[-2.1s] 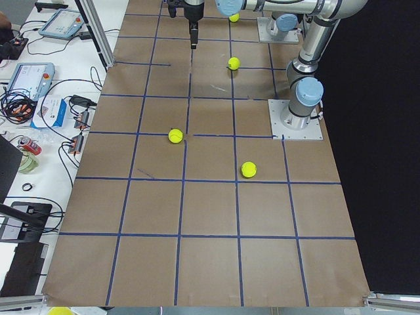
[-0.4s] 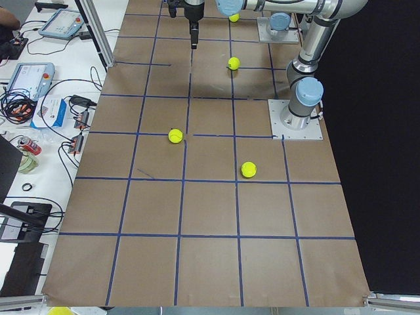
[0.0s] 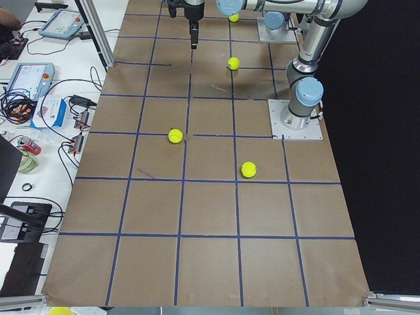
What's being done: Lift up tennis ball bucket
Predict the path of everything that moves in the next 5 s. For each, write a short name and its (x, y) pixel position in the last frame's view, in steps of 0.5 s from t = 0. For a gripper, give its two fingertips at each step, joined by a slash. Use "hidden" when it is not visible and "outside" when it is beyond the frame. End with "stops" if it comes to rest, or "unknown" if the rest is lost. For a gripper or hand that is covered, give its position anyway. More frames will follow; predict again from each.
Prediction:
clear tennis ball can with white label: hidden hidden hidden hidden hidden hidden hidden hidden (181, 60) (187, 67) (189, 70)
robot's right gripper: outside outside outside outside (178, 2)/outside outside (171, 15)/(167, 12) (176, 43)/(169, 40) (189, 65)/(180, 62) (191, 68)/(182, 66) (197, 70)/(183, 67)

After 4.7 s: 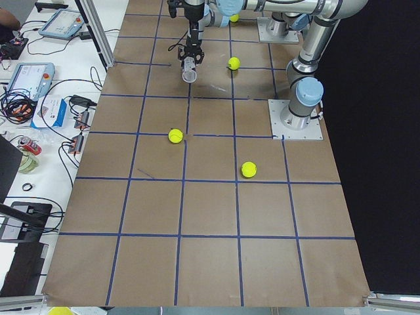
clear tennis ball can with white label: (189, 70) (189, 71) (189, 72) (189, 72) (189, 72) (189, 72) (189, 70) (190, 69) (185, 65) (177, 58) (170, 54)
robot's left gripper: (194, 49)/(193, 36) (194, 50)/(193, 36) (194, 56)/(193, 42) (185, 70)/(186, 55) (182, 87)/(183, 70) (185, 86)/(184, 70) (188, 83)/(187, 68) (188, 80)/(187, 70) (186, 61)/(186, 59) (178, 44)/(178, 43) (170, 40)/(170, 40)
robot's right gripper: (194, 70)/(183, 67) (197, 69)/(182, 66) (190, 52)/(175, 47) (192, 13)/(179, 7) outside outside outside outside stops

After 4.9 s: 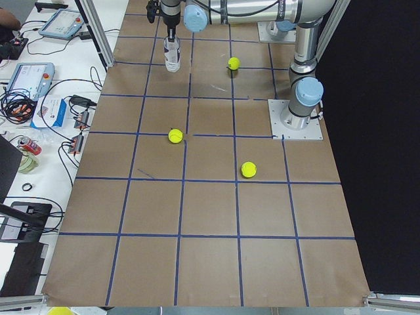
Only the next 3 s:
clear tennis ball can with white label: (172, 54) (167, 55) (162, 56) (161, 61) (162, 64) stops
robot's left gripper: (172, 42)/(173, 41) (166, 38)/(166, 37) (164, 42)/(165, 42) (163, 48)/(164, 47) (162, 53)/(164, 50) (160, 46)/(165, 38) (173, 40)/(179, 29)

